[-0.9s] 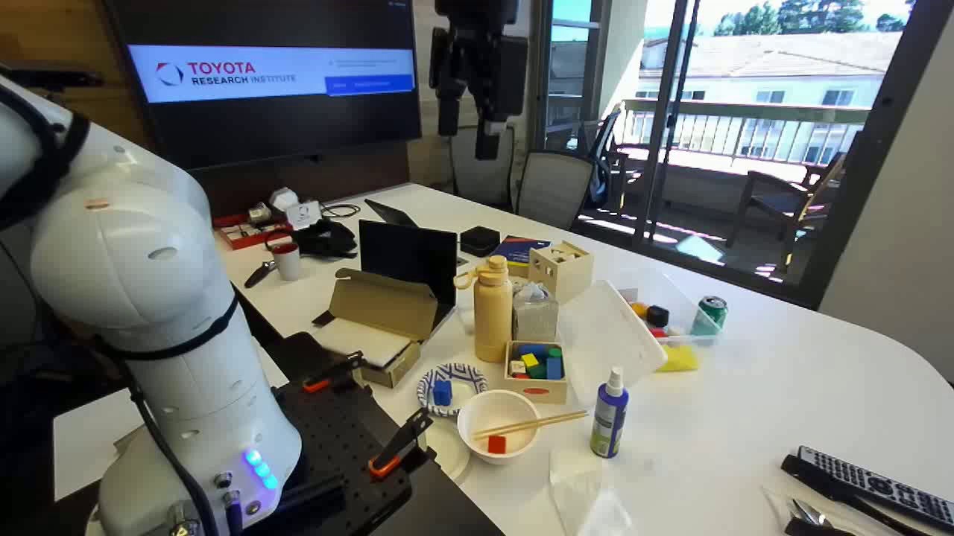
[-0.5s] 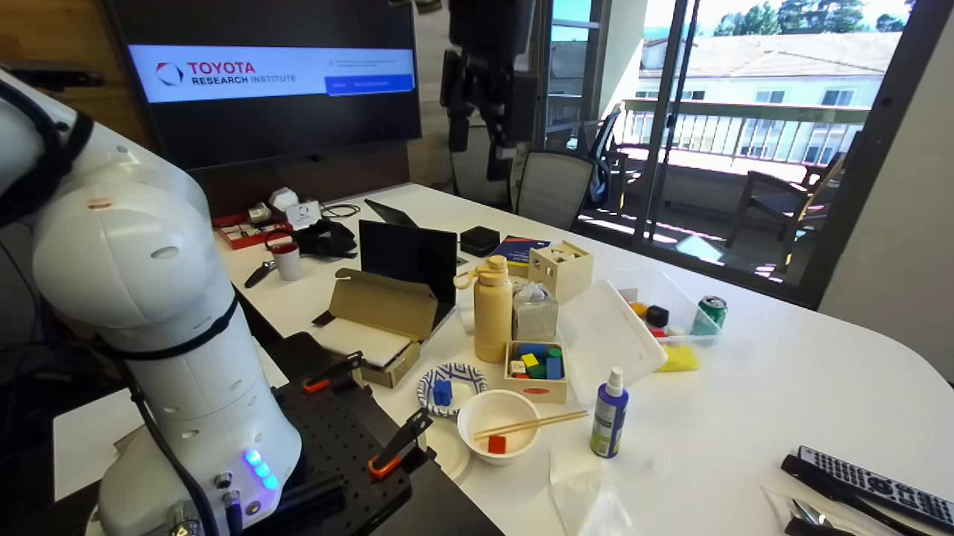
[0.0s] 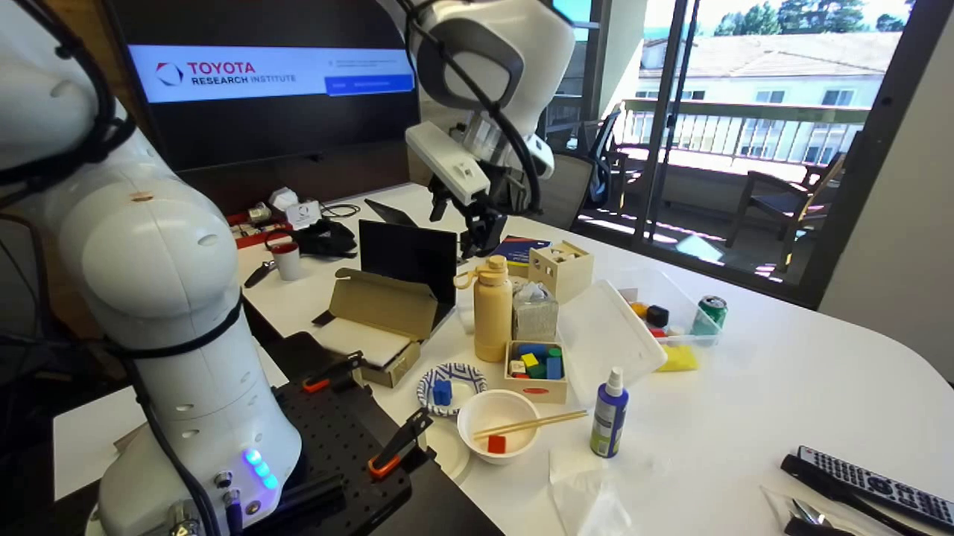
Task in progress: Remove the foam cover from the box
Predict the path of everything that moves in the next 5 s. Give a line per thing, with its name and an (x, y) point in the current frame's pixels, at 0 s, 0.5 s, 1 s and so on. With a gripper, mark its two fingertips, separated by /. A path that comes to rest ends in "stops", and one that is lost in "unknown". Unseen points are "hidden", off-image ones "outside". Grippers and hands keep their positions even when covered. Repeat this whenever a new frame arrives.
white foam cover: (359, 341) (359, 341) (359, 341) (359, 341) (359, 341) (359, 341) (358, 340) (357, 340) (353, 338) (343, 330) (350, 316)
gripper: (467, 256)/(437, 223) (427, 302)/(402, 271) (411, 334)/(390, 304) (401, 348)/(381, 317) (395, 358)/(377, 327) (394, 359)/(375, 328) (387, 355)/(371, 323) (383, 358)/(372, 331) (380, 353)/(376, 345) (379, 350)/(378, 348) (388, 326)/(387, 324)

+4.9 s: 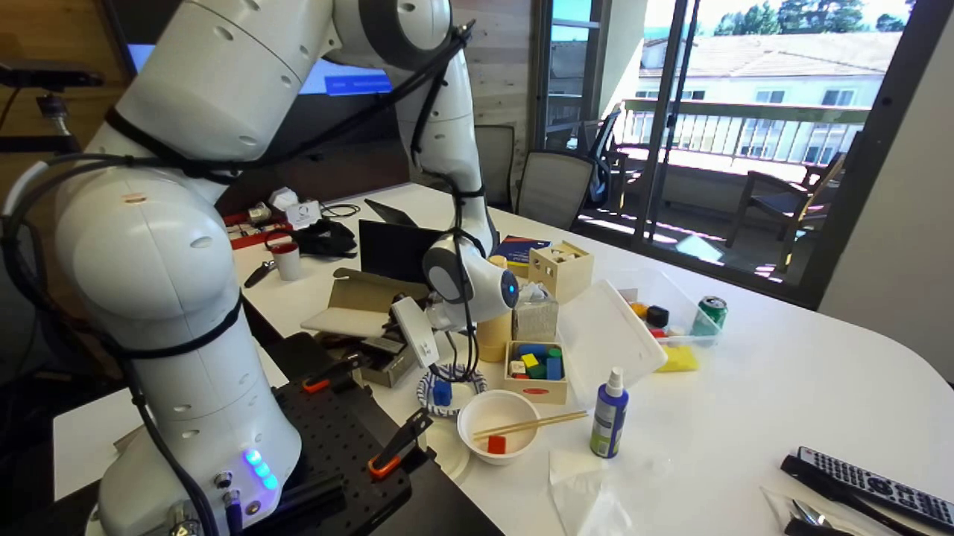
white foam cover: (349, 322) (356, 279) (396, 228) (449, 230) (482, 234) (513, 249) (505, 273) (505, 290) stops
gripper: (387, 331)/(386, 329) (396, 284)/(395, 282) (436, 224)/(435, 222) (484, 219)/(483, 218) (516, 234)/(515, 232) (546, 232)/(545, 231) (536, 259)/(534, 258) (536, 273)/(531, 267) (559, 268)/(538, 252) (526, 247)/(498, 231) (458, 246)/(431, 231)

